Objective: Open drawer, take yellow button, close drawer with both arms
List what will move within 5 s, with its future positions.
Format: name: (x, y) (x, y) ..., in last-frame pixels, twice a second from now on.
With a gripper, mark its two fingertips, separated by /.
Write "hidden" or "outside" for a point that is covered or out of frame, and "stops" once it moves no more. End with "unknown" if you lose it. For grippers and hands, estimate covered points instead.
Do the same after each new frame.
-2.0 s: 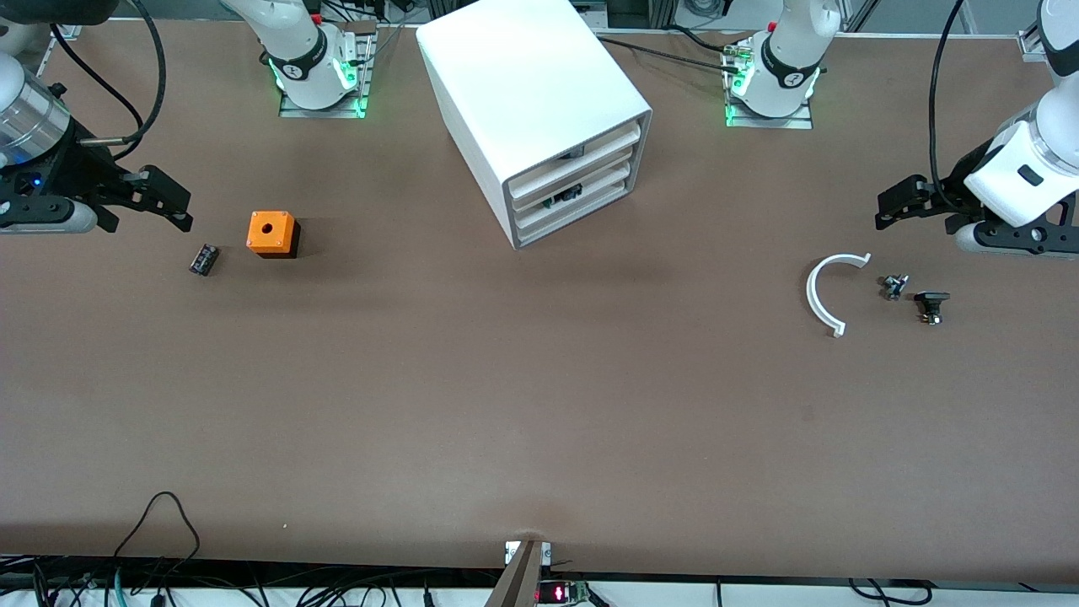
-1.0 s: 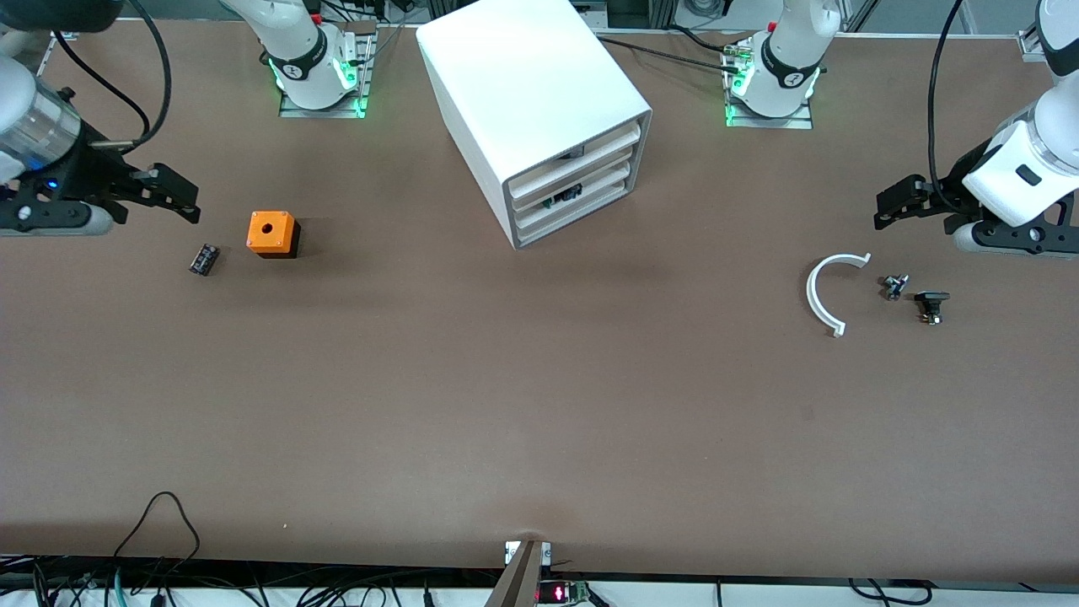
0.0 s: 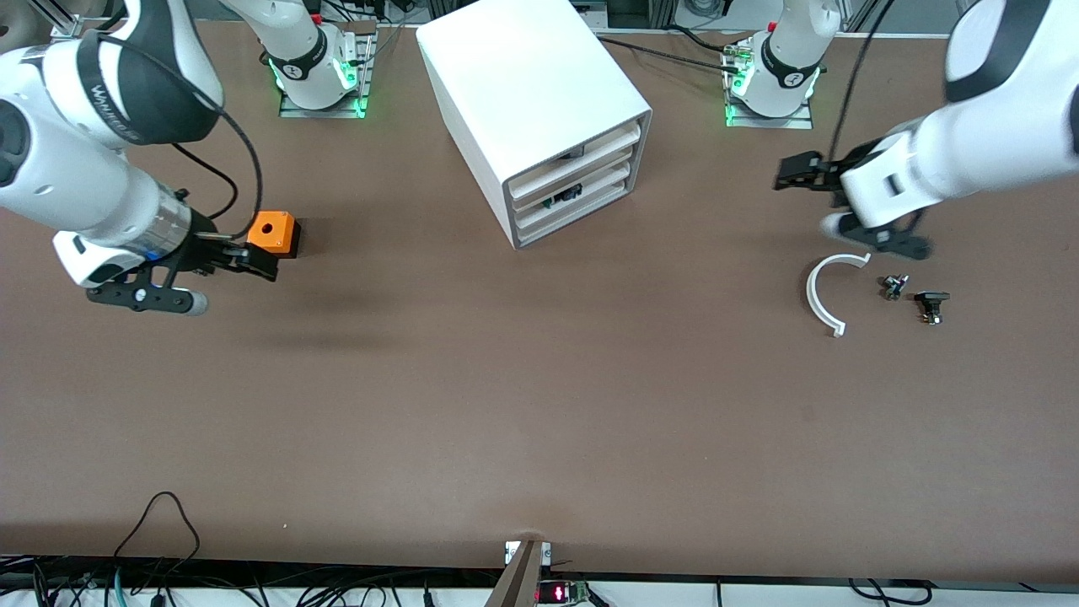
white drawer: (543, 94) (543, 94) (543, 94) (543, 94) (543, 94) (543, 94) (548, 104) (593, 177) (602, 191) stops
yellow button with black and blue body: hidden hidden hidden hidden hidden hidden (566, 157) (617, 221) (625, 236) stops
robot's left gripper: (775, 184)/(827, 201) (675, 179)/(708, 204) (638, 158)/(649, 184) (613, 150)/(621, 176) (604, 140)/(610, 163) (599, 137)/(603, 150) (604, 150)/(605, 155) (658, 216)/(660, 221) (672, 232)/(677, 248) (691, 233)/(702, 272) (727, 230)/(736, 268)
robot's right gripper: (215, 268)/(272, 276) (251, 262)/(306, 276) (286, 262)/(339, 282) (338, 260)/(386, 289) (387, 253)/(430, 289) (409, 253)/(449, 293) (425, 253)/(462, 295) (453, 245)/(489, 288) (511, 231)/(542, 274) (566, 221)/(591, 264) (596, 220)/(616, 264)

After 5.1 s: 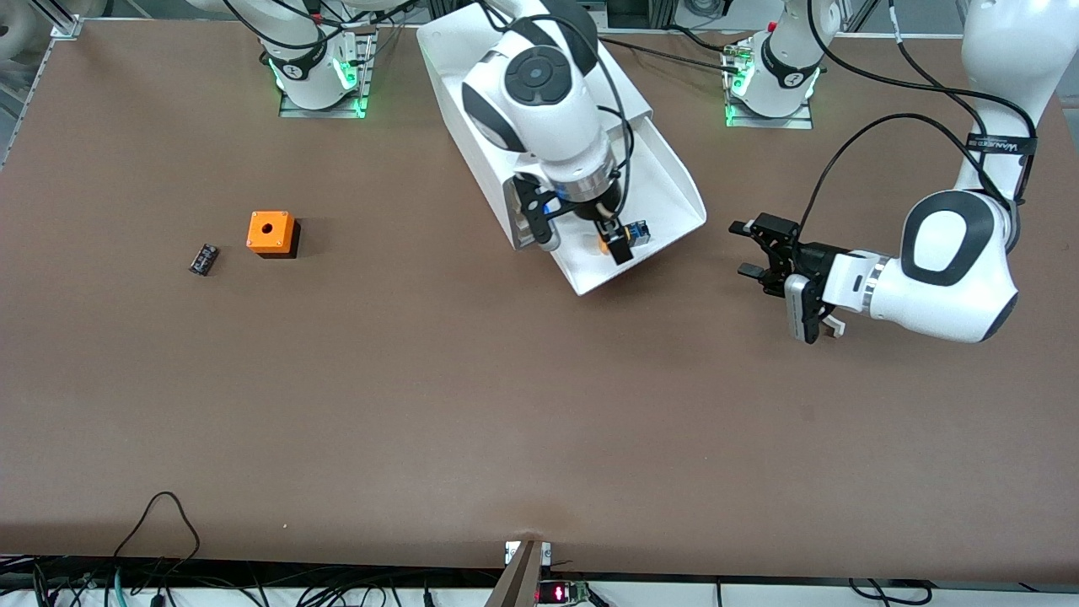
white drawer: (602, 191) (602, 191) (602, 191) (602, 191) (602, 191) (602, 191) (602, 191) (602, 191) (601, 190) (598, 185) (589, 170)
yellow button with black and blue body: (625, 236) (625, 236) (624, 237) (625, 230) (589, 247) (486, 300) (386, 330) (309, 353) (270, 364) stops
robot's left gripper: (730, 228)/(738, 266) (753, 224)/(762, 264) (786, 212)/(805, 248) (811, 217)/(843, 251) (833, 229)/(892, 255) (856, 272)/(918, 291) (775, 281)/(831, 270) (697, 284)/(742, 270) (677, 279)/(723, 260) (648, 269)/(694, 253) (629, 245)/(672, 227)
robot's right gripper: (604, 215)/(624, 258) (622, 209)/(639, 252) (629, 217)/(640, 248) (638, 223)/(643, 239) (606, 235)/(615, 251) (500, 284)/(512, 299) (402, 302)/(419, 312) (301, 334)/(320, 336) (266, 350)/(284, 349) stops

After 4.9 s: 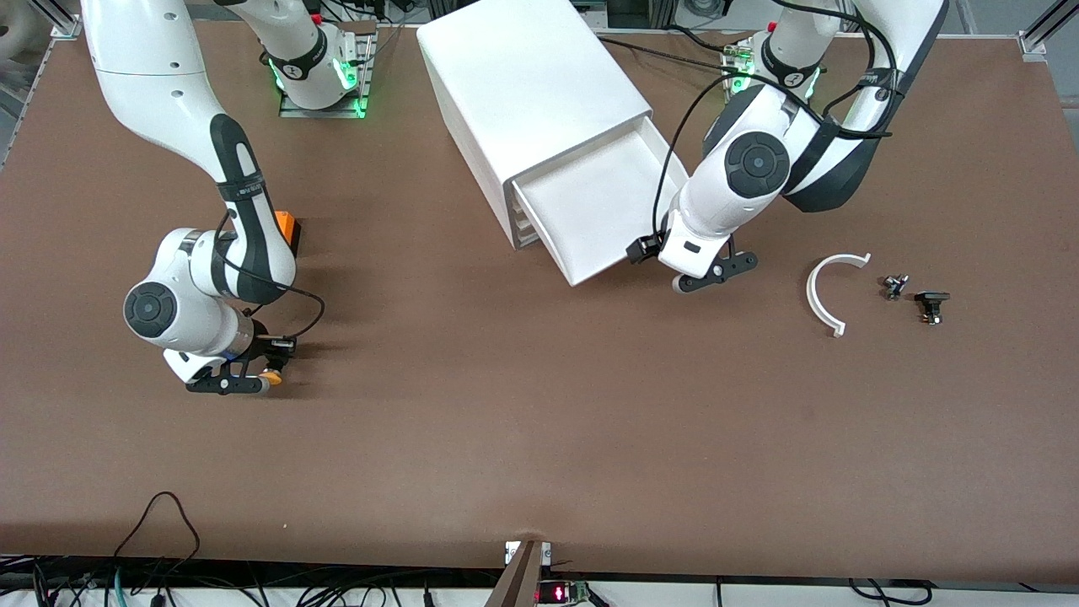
white drawer: (595, 180) (566, 136) (553, 114) (547, 103) (544, 97) stops
robot's left gripper: (637, 256)/(682, 240) (604, 211)/(645, 189) (592, 190)/(634, 170) (573, 173)/(616, 153) (571, 170)/(614, 151) (569, 162)/(612, 144) (586, 162)/(633, 146) (691, 203)/(749, 200) (777, 245)/(840, 255) (859, 282)/(924, 294) (887, 239)/(955, 251)
robot's right gripper: (271, 352)/(287, 352) (255, 355)/(297, 356) (242, 358)/(289, 358) (214, 340)/(266, 338) (166, 301)/(221, 300) (141, 246)/(202, 250) (128, 226)/(192, 230) (114, 216)/(181, 217) stops

